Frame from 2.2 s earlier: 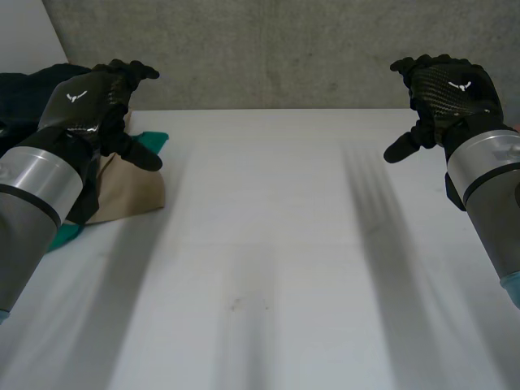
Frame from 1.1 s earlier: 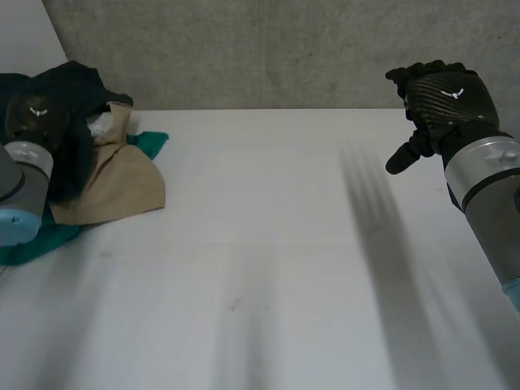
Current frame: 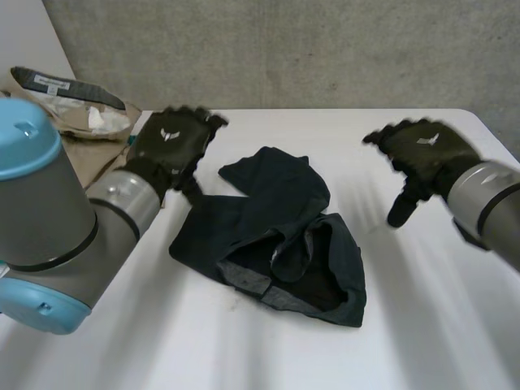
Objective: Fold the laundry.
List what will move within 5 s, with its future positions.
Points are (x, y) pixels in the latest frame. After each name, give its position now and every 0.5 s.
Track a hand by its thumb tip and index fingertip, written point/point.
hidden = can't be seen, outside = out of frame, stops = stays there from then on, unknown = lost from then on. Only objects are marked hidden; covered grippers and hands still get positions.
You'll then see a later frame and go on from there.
dark navy shorts: (275, 240) (280, 237) (301, 220) (343, 214) (341, 211) (338, 194) (280, 128) (261, 163) (284, 222) (286, 235) (286, 235)
left robot hand: (200, 202)/(226, 123) (202, 262)/(229, 203) (216, 174)/(235, 109) (226, 207)/(249, 125) (209, 214)/(231, 134) (215, 183)/(236, 119) outside (167, 28)/(177, 8) (205, 106)/(216, 39) (196, 251)/(217, 167) (181, 269)/(198, 213)
right robot hand: (393, 223)/(365, 140) (350, 257)/(335, 209) (381, 166)/(369, 130) (412, 187)/(397, 129) (354, 192)/(340, 160) (340, 90)/(318, 66) (429, 41)/(414, 26) (418, 63)/(402, 47) (386, 109)/(369, 60) (428, 144)/(409, 69) (398, 224)/(383, 164)

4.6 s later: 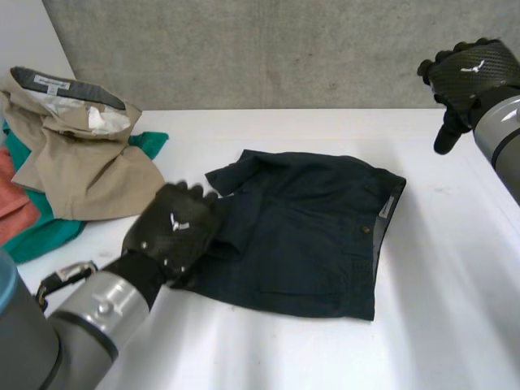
dark navy shorts: (286, 236) (286, 234) (284, 227) (280, 203) (288, 175) (288, 77) (285, 182) (289, 277) (292, 239) (303, 218) (325, 219)
left robot hand: (192, 283)/(214, 197) (178, 266)/(194, 216) (167, 241)/(176, 221) (169, 188)/(177, 169) (180, 142)/(191, 122) outside (201, 208)/(211, 186) (184, 350)/(192, 324) (218, 225)/(227, 192) (238, 160)/(247, 120) (237, 183)/(245, 138)
right robot hand: (440, 150)/(421, 71) (388, 242)/(373, 187) (350, 302)/(338, 267) (374, 227)/(357, 195) (402, 142)/(388, 122) outside (369, 193)/(356, 171) (411, 316)/(398, 287) (393, 230)/(381, 188) (397, 194)/(386, 150) (435, 232)/(424, 203)

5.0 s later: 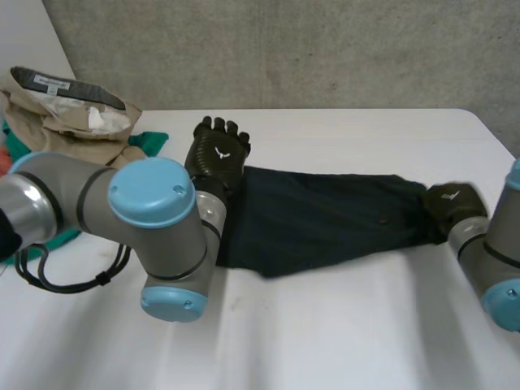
dark navy shorts: (325, 219) (307, 215) (304, 222) (301, 228) (311, 228) (372, 200) (432, 172) (470, 159) (473, 166) stops
khaki shorts: (83, 149) (83, 149) (83, 149) (83, 149) (83, 149) (83, 149) (83, 149) (83, 149) (83, 149) (85, 148) (130, 135)
left robot hand: (237, 183)/(245, 138) (201, 195)/(217, 122) (225, 196)/(247, 124) (248, 198)/(277, 127) (272, 202)/(308, 130) (297, 217)/(344, 134) (322, 232)/(381, 137) (337, 239)/(402, 137) (288, 214)/(341, 116) (95, 124)/(101, 59) (160, 122)/(169, 95)
right robot hand: (435, 232)/(424, 203) (264, 248)/(246, 219) (303, 250)/(289, 206) (341, 251)/(332, 193) (382, 247)/(377, 179) (432, 216)/(428, 161) (482, 185)/(479, 144) (512, 167)/(510, 134) outside (404, 221)/(371, 146) (413, 240)/(378, 164)

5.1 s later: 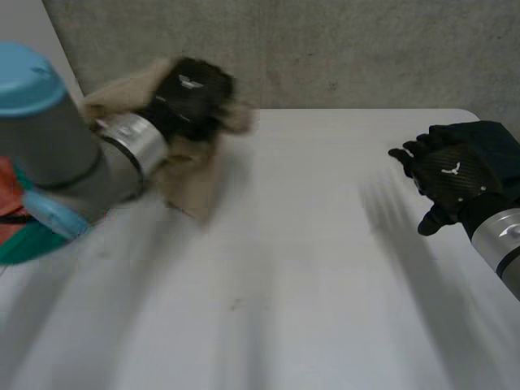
khaki shorts: (167, 130) (280, 244) (280, 244) (277, 163) (259, 122) (250, 167) (252, 199) (252, 202) (249, 195) (264, 157) (284, 111)
left robot hand: (218, 126)/(229, 99) (267, 214)/(318, 131) (173, 213)/(194, 154) (141, 82)/(154, 58) (122, 4)/(130, 0) (164, 63)/(172, 0) (181, 166)/(195, 99) (192, 314)/(219, 247) (195, 280)/(208, 244) outside outside
right robot hand: (422, 230)/(391, 152) (448, 200)/(427, 118) (315, 216)/(302, 149) (352, 105)/(348, 61) (392, 28)/(395, 4) (367, 68)/(363, 11) (358, 191)/(333, 118) (356, 250)/(329, 197) (349, 226)/(332, 195) outside outside

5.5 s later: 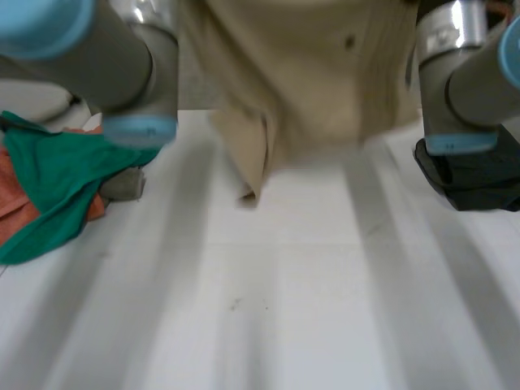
khaki shorts: (305, 65) (291, 159) (277, 253) (286, 274) (301, 225) (303, 219) (318, 224) (317, 230) (283, 240) (280, 241) (270, 245)
left robot hand: outside outside (203, 378)/(215, 354) (206, 290)/(223, 263) (227, 187)/(235, 153) (237, 158)/(246, 114) (239, 162)/(249, 113) (216, 175)/(228, 102) (204, 176)/(216, 95) (269, 236)/(284, 167) (236, 258)/(245, 199)
right robot hand: outside outside (382, 299)/(360, 280) (385, 278)/(364, 254) (383, 201)/(367, 172) (386, 225)/(367, 171) (418, 233)/(400, 186) (381, 202)/(357, 169) (288, 230)/(239, 177) (342, 217)/(319, 151) (319, 251)/(286, 195)

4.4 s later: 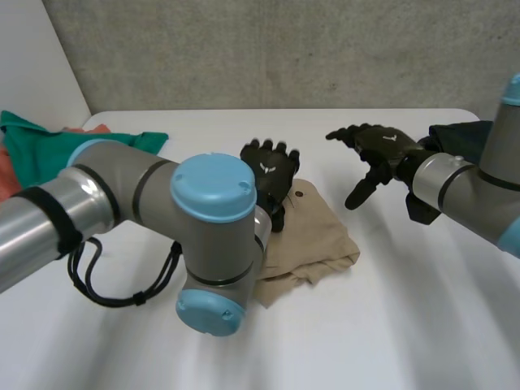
khaki shorts: (283, 241) (270, 245) (270, 245) (270, 245) (294, 195) (344, 147) (470, 119) (474, 135) (478, 151) stops
green garment: (68, 179) (68, 179) (68, 179) (68, 179) (68, 179) (68, 179) (68, 179) (68, 179) (68, 179) (73, 171) (79, 163)
left robot hand: (277, 227)/(295, 154) (236, 272)/(241, 219) (238, 202)/(258, 118) (246, 214)/(276, 132) (247, 203)/(278, 117) (258, 195)/(292, 104) (302, 201)/(348, 102) (318, 210)/(370, 106) (333, 219)/(392, 110) (224, 181)/(262, 107) (110, 144)/(125, 109)
right robot hand: (349, 206)/(328, 136) (314, 261)/(282, 209) (340, 214)/(304, 138) (314, 284)/(277, 214) (327, 206)/(301, 155) (372, 138)/(356, 102) (512, 110)/(498, 80) outside outside outside (400, 259)/(359, 190)

